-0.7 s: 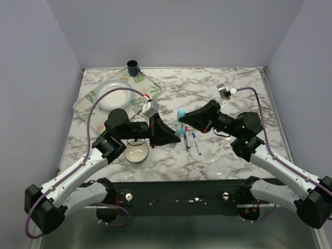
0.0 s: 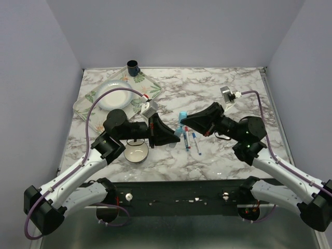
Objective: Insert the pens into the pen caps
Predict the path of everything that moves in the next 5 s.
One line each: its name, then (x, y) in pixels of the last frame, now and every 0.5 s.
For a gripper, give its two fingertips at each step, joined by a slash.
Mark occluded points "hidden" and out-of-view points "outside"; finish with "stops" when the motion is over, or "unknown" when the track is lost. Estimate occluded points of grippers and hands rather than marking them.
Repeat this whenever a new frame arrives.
light blue highlighter pen: (176, 137) (175, 139) (173, 140) (173, 142) (174, 141) (178, 139) (177, 138) (175, 139) (174, 142) (176, 144) (181, 143)
light blue highlighter cap: (183, 117) (181, 121) (178, 125) (178, 128) (179, 127) (184, 125) (185, 125) (181, 126) (177, 131) (176, 134) (180, 134)
robot's left gripper: (180, 138)/(180, 138) (179, 138)/(179, 138) (178, 139)/(178, 139) (177, 141)/(177, 141) (179, 139)/(179, 139) (182, 136)/(182, 136) (182, 135)/(182, 135) (177, 127)/(177, 127) (173, 121)/(173, 121) (178, 144)/(178, 144) (179, 142)/(182, 141)
robot's right gripper: (182, 119)/(182, 119) (179, 126)/(179, 126) (178, 128)/(178, 128) (175, 131)/(175, 131) (176, 130)/(176, 130) (180, 128)/(180, 128) (180, 129)/(180, 129) (176, 142)/(179, 133) (194, 147)/(198, 138) (199, 153)/(203, 146) (206, 154)/(209, 147)

